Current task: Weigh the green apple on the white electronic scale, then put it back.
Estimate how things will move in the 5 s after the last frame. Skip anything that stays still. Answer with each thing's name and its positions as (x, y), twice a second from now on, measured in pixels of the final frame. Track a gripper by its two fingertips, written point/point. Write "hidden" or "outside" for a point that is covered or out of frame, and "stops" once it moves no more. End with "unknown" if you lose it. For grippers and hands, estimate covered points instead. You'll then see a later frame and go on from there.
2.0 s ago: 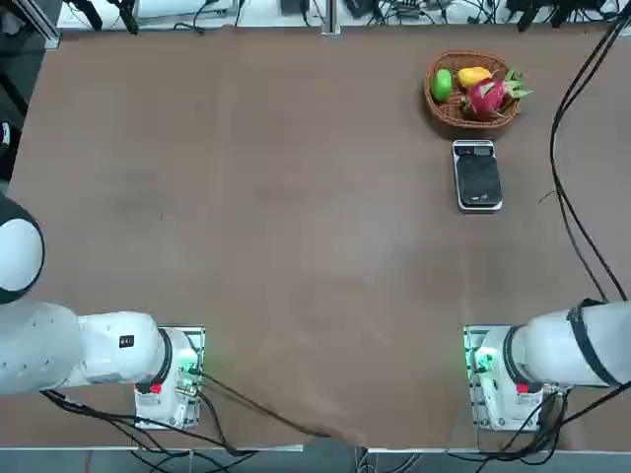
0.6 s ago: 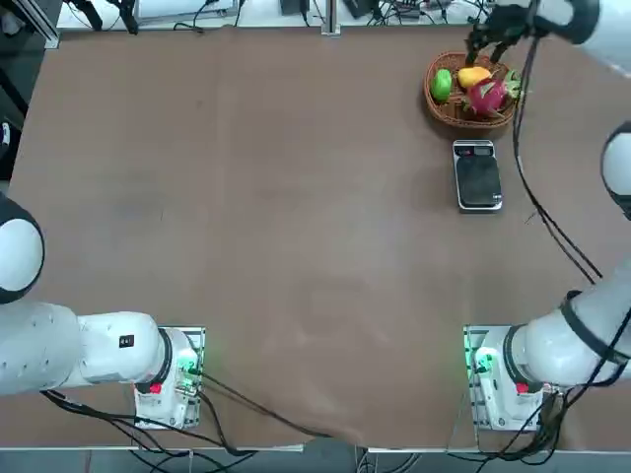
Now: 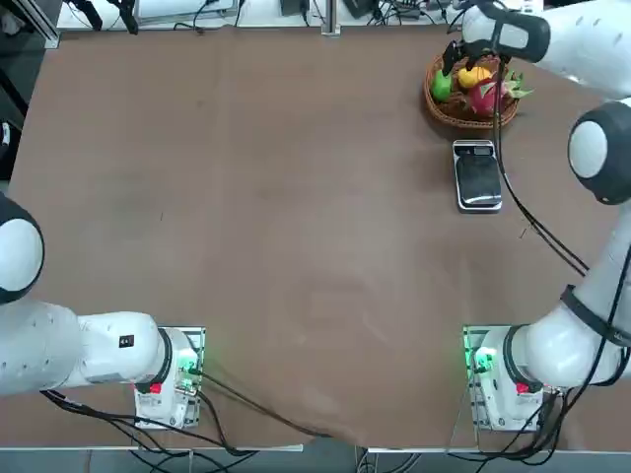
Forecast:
green apple: (442, 85) (442, 85) (442, 85) (442, 85) (442, 85) (443, 85) (444, 83) (445, 77) (458, 97) (472, 118) (486, 138)
right gripper: (445, 74)/(468, 70) (440, 76)/(462, 72) (436, 79)/(458, 75) (433, 82)/(455, 78) (433, 86)/(455, 81) (433, 89)/(455, 84) (434, 87)/(455, 83) (436, 80)/(456, 76) (450, 101)/(470, 97) (463, 122)/(484, 118) (477, 143)/(498, 139)

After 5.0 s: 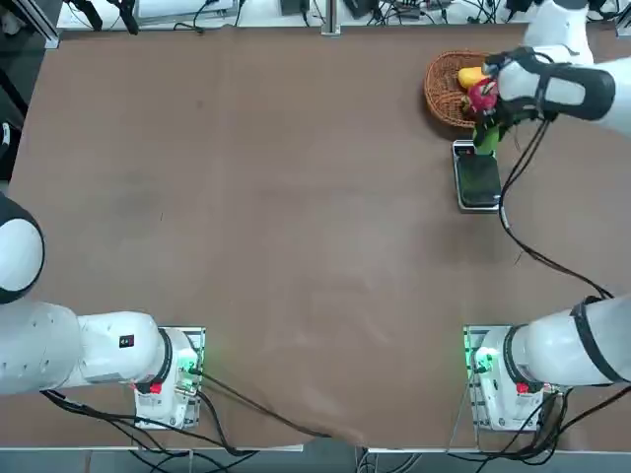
green apple: (486, 138) (485, 148) (485, 158) (484, 168) stops
right gripper: (477, 143)/(498, 139) (476, 153)/(497, 149) (475, 163)/(496, 159) (474, 172)/(495, 169) (473, 173)/(496, 169) (473, 169)/(497, 165) (487, 135)/(511, 132) (510, 81)/(539, 75) (526, 54)/(558, 48) (539, 37)/(574, 31) (525, 56)/(557, 51)

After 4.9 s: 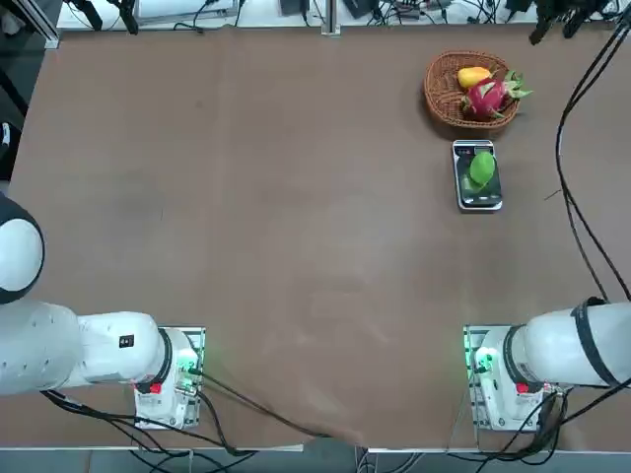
green apple: (482, 168) (482, 168) (482, 168) (482, 168) (482, 168) (482, 168) (483, 169) (484, 169) (484, 169) (484, 157) (479, 117)
right gripper: (533, 43)/(567, 37) (501, 94)/(527, 90) (484, 127)/(509, 124) (475, 149)/(500, 144) (472, 161)/(496, 156) (472, 166)/(496, 161) (472, 169)/(495, 164) (472, 171)/(495, 167) (473, 170)/(495, 166) (474, 158)/(495, 154) (468, 118)/(490, 114)

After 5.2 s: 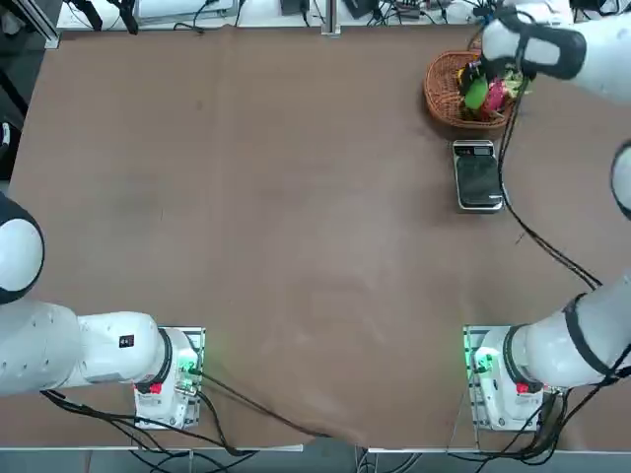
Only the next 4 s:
green apple: (476, 93) (460, 82) (451, 88) (449, 93) stops
right gripper: (463, 94)/(487, 89) (450, 84)/(471, 79) (440, 90)/(462, 85) (438, 95)/(460, 90) (439, 88)/(461, 84) (446, 66)/(469, 61) (462, 46)/(489, 40) (484, 32)/(515, 27) (510, 27)/(546, 21)

